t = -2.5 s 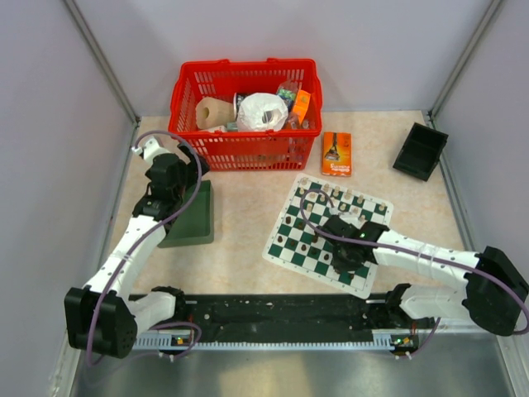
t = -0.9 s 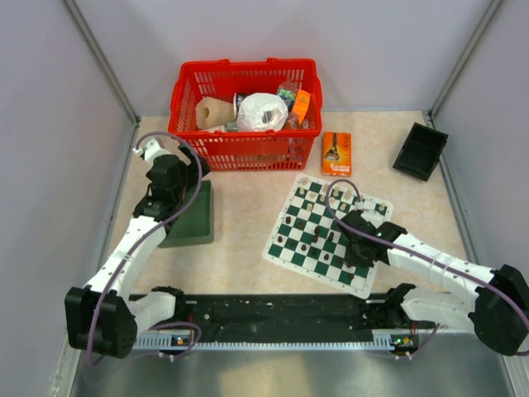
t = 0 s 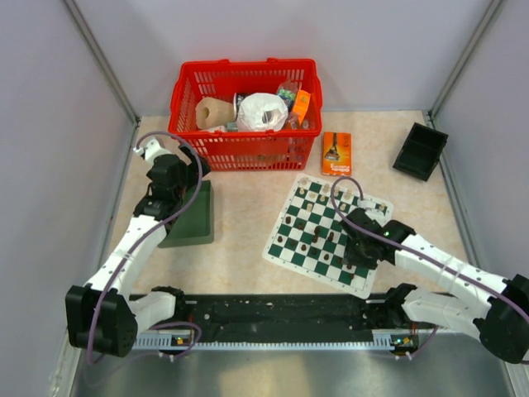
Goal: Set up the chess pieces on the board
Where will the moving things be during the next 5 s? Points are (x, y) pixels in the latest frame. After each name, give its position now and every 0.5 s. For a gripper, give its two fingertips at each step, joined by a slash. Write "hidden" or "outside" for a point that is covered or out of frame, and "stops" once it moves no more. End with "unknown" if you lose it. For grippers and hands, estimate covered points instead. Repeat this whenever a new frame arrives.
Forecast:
right gripper: (345, 262)/(352, 265) (346, 266)/(354, 270) (348, 271)/(356, 275) (351, 272)/(360, 276) (356, 272)/(364, 276) stops

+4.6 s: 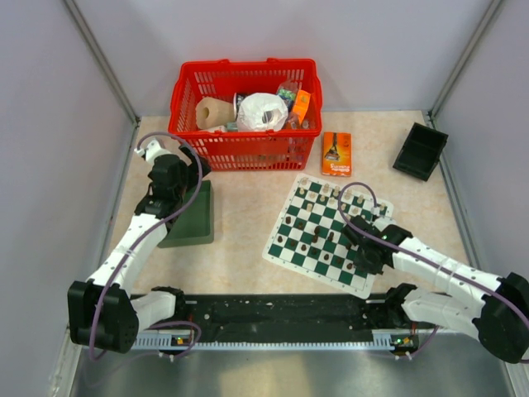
dark chess rook: hidden hidden hidden (371, 255) (371, 255) (371, 255) (371, 255) (371, 255) (372, 255) (369, 261) (365, 268)
right gripper: (358, 268)/(365, 272) (357, 268)/(366, 273) (356, 260)/(367, 266) (359, 242)/(372, 252) (369, 242)/(381, 252) (367, 247)/(378, 256) (367, 249)/(376, 256) (367, 251)/(374, 256) (369, 251)/(375, 256) (366, 256)/(373, 261) (362, 263)/(369, 268)

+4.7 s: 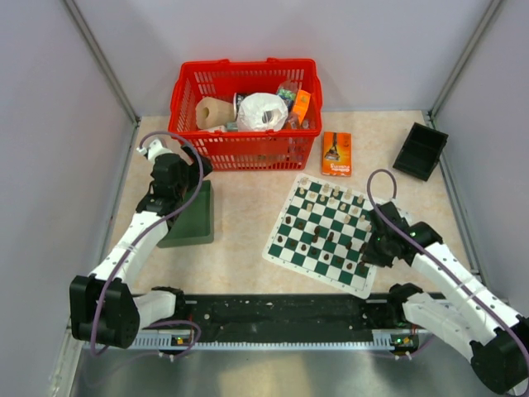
dark chess rook: (367, 265) (364, 270) (360, 275) stops
right gripper: (364, 260)/(370, 265) (361, 265)/(367, 270) (358, 270)/(365, 274) (355, 275)/(362, 279) (356, 275)/(363, 279) (356, 275)/(363, 280) (356, 275)/(363, 280) (355, 263)/(365, 270) (355, 260)/(366, 267) (354, 270)/(364, 276) (354, 273)/(364, 278)

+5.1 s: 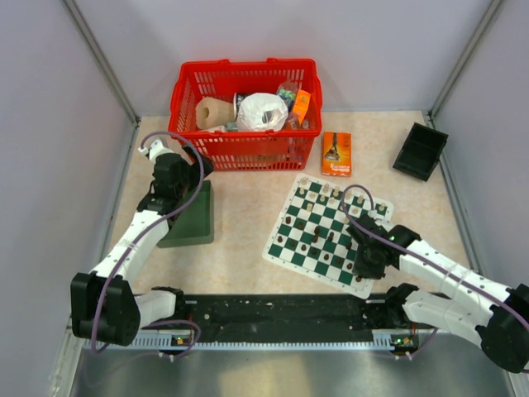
right gripper: (354, 273)/(364, 278) (355, 275)/(363, 280) (355, 275)/(362, 280) (355, 275)/(363, 280) (353, 263)/(365, 270) (354, 244)/(369, 251) (355, 237)/(371, 243) (355, 239)/(369, 245) (355, 243)/(368, 250) (355, 244)/(368, 251) (350, 238)/(365, 243)

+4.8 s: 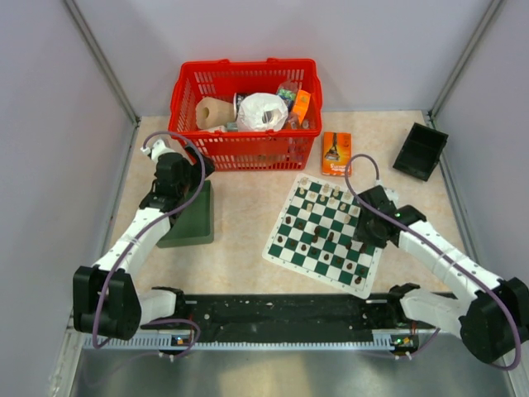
dark chess knight: (315, 238) (315, 238) (315, 238) (315, 238) (315, 238) (315, 238) (315, 238) (316, 239) (322, 243) (329, 250) (345, 274)
right gripper: (355, 240)/(369, 246) (341, 235)/(356, 239) (353, 232)/(368, 237) (327, 233)/(341, 237) (309, 233)/(323, 237) (308, 233)/(321, 237) (309, 235)/(320, 238) (312, 237)/(319, 240) (319, 241)/(326, 245) (327, 247)/(334, 252) (342, 271)/(348, 274)

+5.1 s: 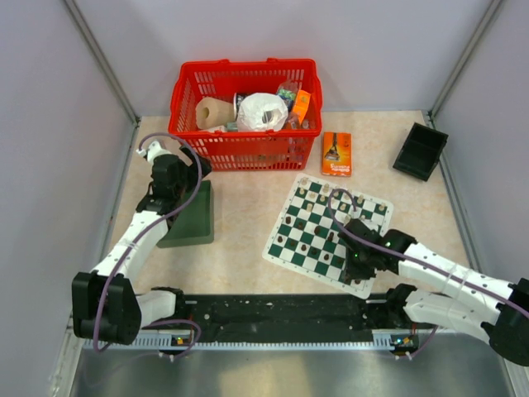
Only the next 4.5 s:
right gripper: (345, 275)/(351, 279) (345, 275)/(351, 278) (344, 274)/(351, 278) (343, 270)/(352, 275) (341, 256)/(353, 262) (341, 239)/(353, 243) (340, 238)/(353, 242) (340, 242)/(352, 245) stops

